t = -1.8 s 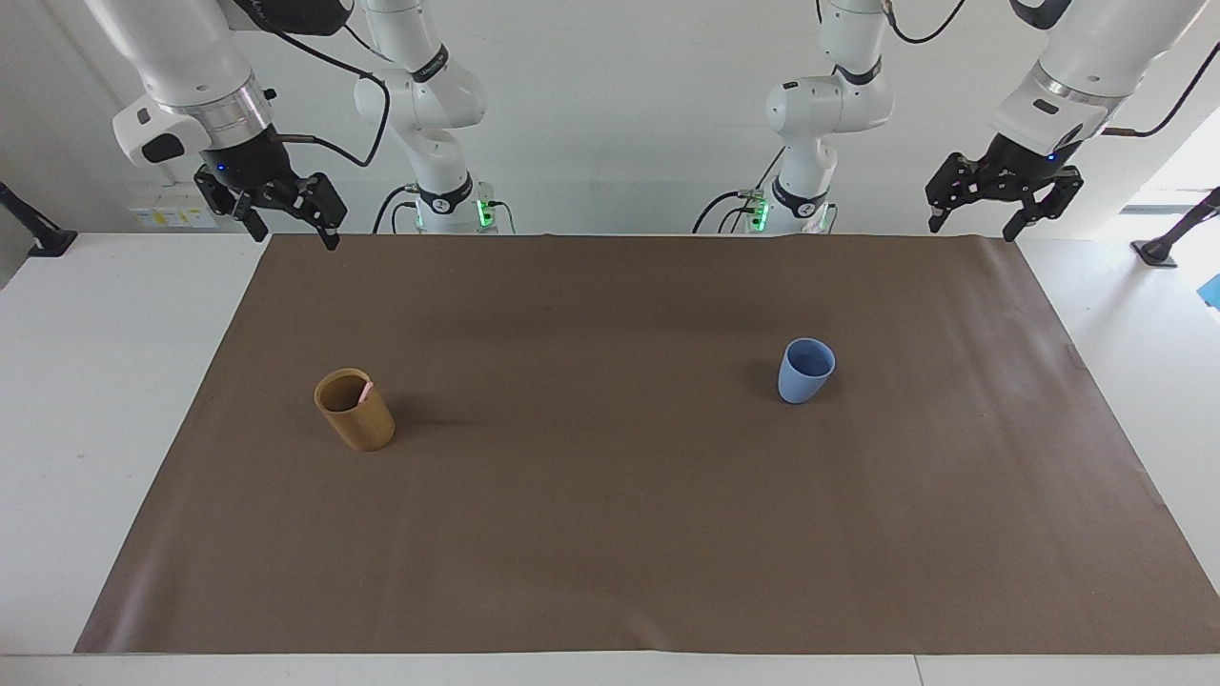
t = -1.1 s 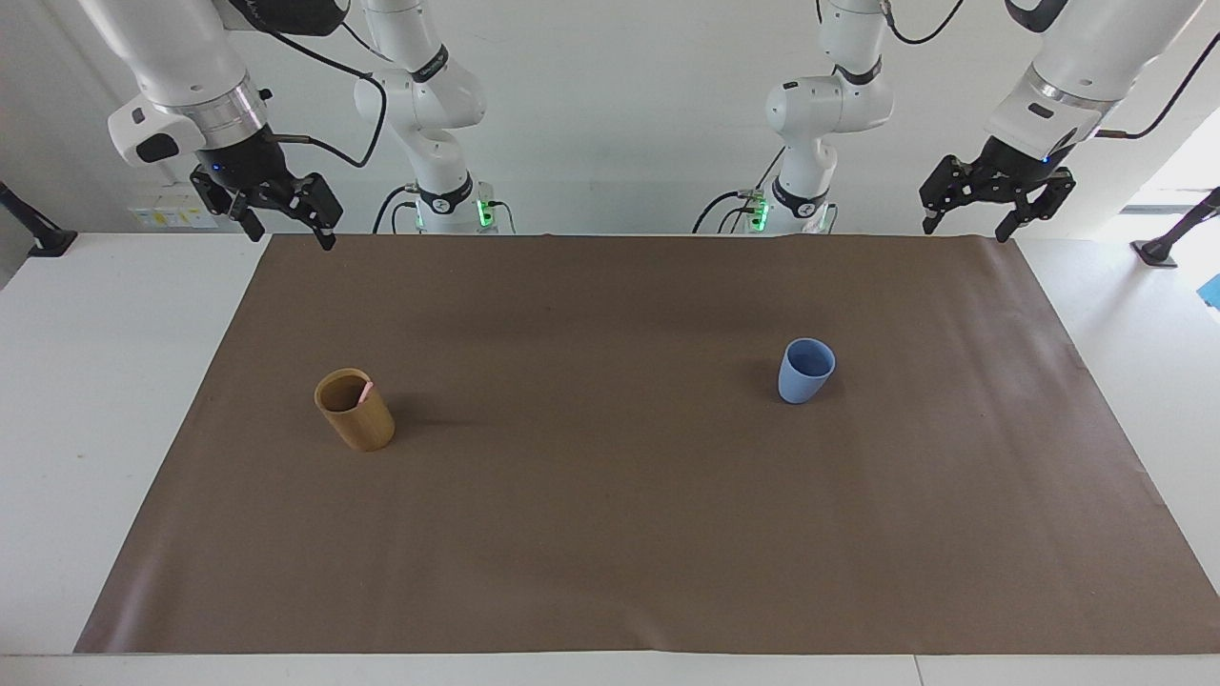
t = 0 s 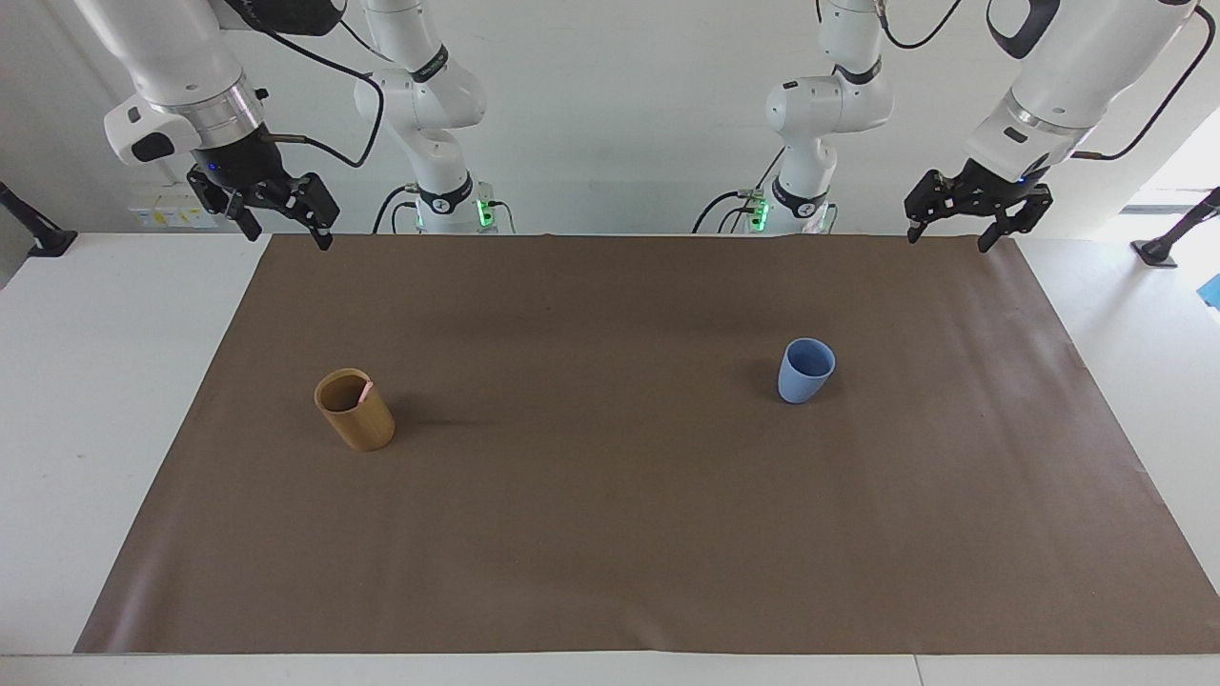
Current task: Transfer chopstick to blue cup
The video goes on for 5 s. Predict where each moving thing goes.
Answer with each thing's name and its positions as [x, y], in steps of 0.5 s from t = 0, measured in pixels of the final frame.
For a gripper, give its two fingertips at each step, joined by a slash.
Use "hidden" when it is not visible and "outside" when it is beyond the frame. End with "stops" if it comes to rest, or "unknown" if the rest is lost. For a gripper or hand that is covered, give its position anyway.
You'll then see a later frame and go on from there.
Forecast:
blue cup: [804, 372] [804, 372] [804, 372] [804, 372] [804, 372] [799, 367] [798, 358] [767, 339] [687, 330] [629, 330] [615, 330]
robot's left gripper: [916, 239]/[982, 247] [883, 281]/[944, 283] [842, 327]/[897, 324] [809, 341]/[859, 338] [800, 355]/[849, 353] [804, 359]/[826, 359] [816, 357]/[819, 357] [805, 330]/[808, 331] [709, 320]/[713, 321] [647, 328]/[650, 329] [634, 325]/[637, 325]

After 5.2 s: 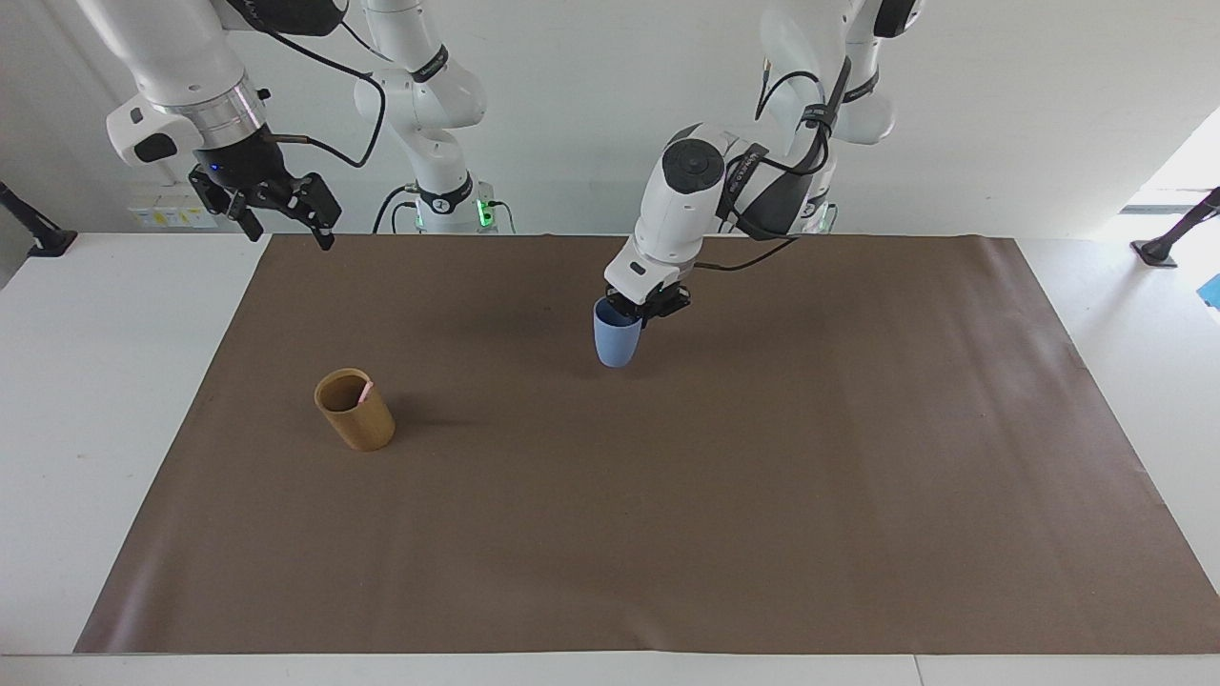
blue cup: [616, 332] [617, 340] [616, 343] [614, 351] stops
robot's left gripper: [636, 326]/[639, 326] [636, 334]/[639, 334] [634, 338]/[637, 338] [632, 345]/[634, 344] [615, 348]/[654, 344] [658, 351]/[709, 342] [756, 315]/[811, 312] [874, 278]/[935, 280] [941, 195]/[1009, 198] [932, 202]/[1001, 206] [925, 200]/[992, 207]
robot's right gripper: [259, 235]/[325, 244] [259, 235]/[325, 244] [259, 235]/[325, 244] [259, 235]/[325, 244] [259, 235]/[325, 244] [259, 235]/[325, 244] [255, 236]/[322, 245] [258, 239]/[324, 248] [262, 283]/[328, 292] [320, 364]/[386, 368] [349, 385]/[398, 387]

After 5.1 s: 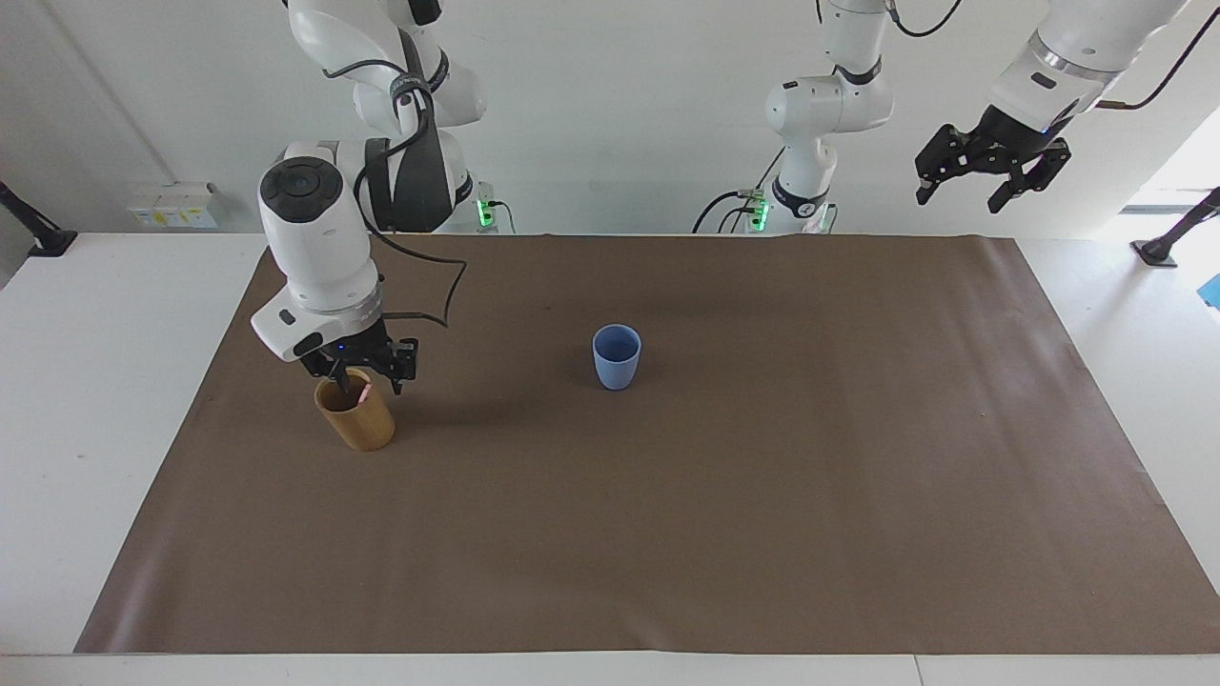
pink chopstick: [364, 404] [364, 404] [351, 378] [364, 332] [443, 307] [535, 284] [592, 294] [617, 316] [614, 327] [614, 358] [612, 360]
robot's right gripper: [346, 387]/[395, 389] [354, 393]/[377, 393] [338, 372]/[345, 372] [329, 295]/[336, 295] [426, 289]/[433, 289] [527, 256]/[534, 255] [588, 274]/[594, 273] [612, 298]/[618, 297] [606, 312]/[615, 310] [592, 316]/[622, 311] [515, 309]/[579, 306]

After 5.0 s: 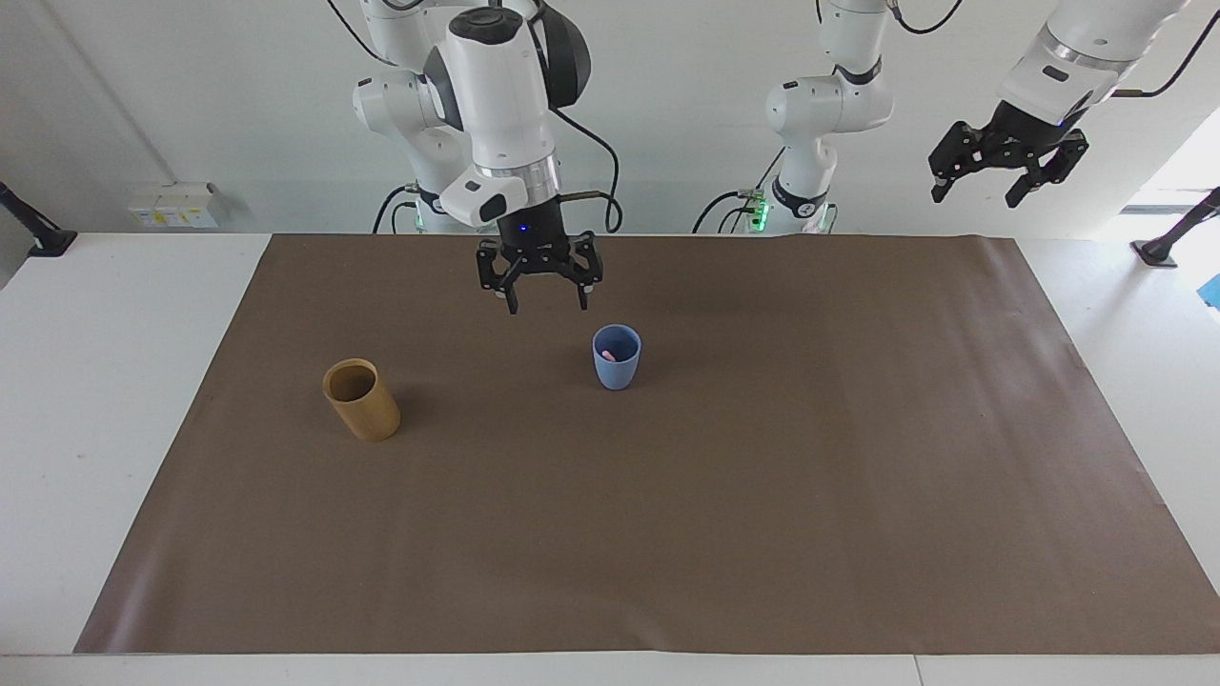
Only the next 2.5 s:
robot's right gripper: [517, 310]/[581, 306] [384, 263]/[450, 270] [321, 232]/[389, 242] [306, 232]/[376, 236] [288, 227]/[357, 231] [297, 238]/[367, 240]

